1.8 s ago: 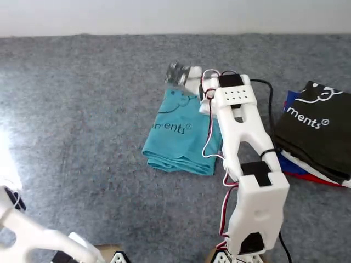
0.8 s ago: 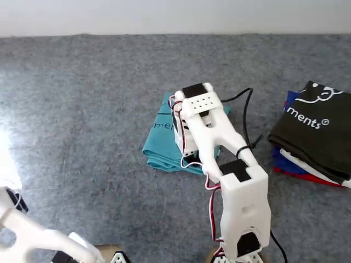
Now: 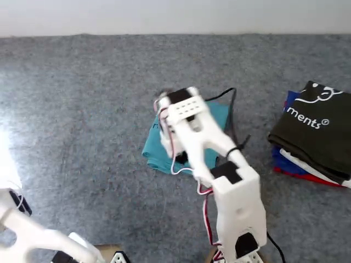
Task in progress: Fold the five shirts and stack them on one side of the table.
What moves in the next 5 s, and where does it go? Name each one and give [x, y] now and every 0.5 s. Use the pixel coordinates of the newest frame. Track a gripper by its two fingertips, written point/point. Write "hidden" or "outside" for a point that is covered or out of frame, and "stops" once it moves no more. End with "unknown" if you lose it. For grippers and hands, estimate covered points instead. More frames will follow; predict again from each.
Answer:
folded teal shirt: [185, 136] [183, 142] [183, 142] [183, 142] [184, 142] [189, 141] [212, 140] [248, 132] [285, 125] [314, 118] [314, 118]
left gripper: [30, 214]/[25, 216] [30, 214]/[25, 216] [30, 214]/[25, 216] [30, 214]/[25, 216] [30, 214]/[25, 216] [30, 214]/[25, 216] [30, 214]/[25, 216] [31, 214]/[26, 216] [31, 215]/[26, 216] [29, 213]/[24, 215] [23, 205]/[17, 208]
right gripper: [183, 158]/[190, 155] [173, 163]/[180, 159] [175, 124]/[183, 123] [184, 125]/[197, 127] [188, 130]/[200, 132] [194, 135]/[202, 135] [222, 127]/[229, 127] [266, 121]/[272, 122] [309, 115]/[315, 118] [341, 110]/[349, 114] [328, 105]/[344, 112]

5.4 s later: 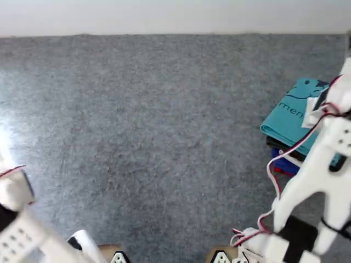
left gripper: [26, 193]/[18, 197] [57, 167]/[48, 172] [87, 146]/[78, 150] [104, 153]/[96, 156] [114, 162]/[106, 163] [111, 167]/[104, 168] [109, 172]/[102, 173] [107, 178]/[100, 178] stops
right gripper: [321, 100]/[337, 108] [291, 127]/[305, 131] [262, 158]/[275, 158] [247, 172]/[260, 172] [236, 184]/[248, 182] [236, 186]/[248, 185] [236, 189]/[247, 187] stops

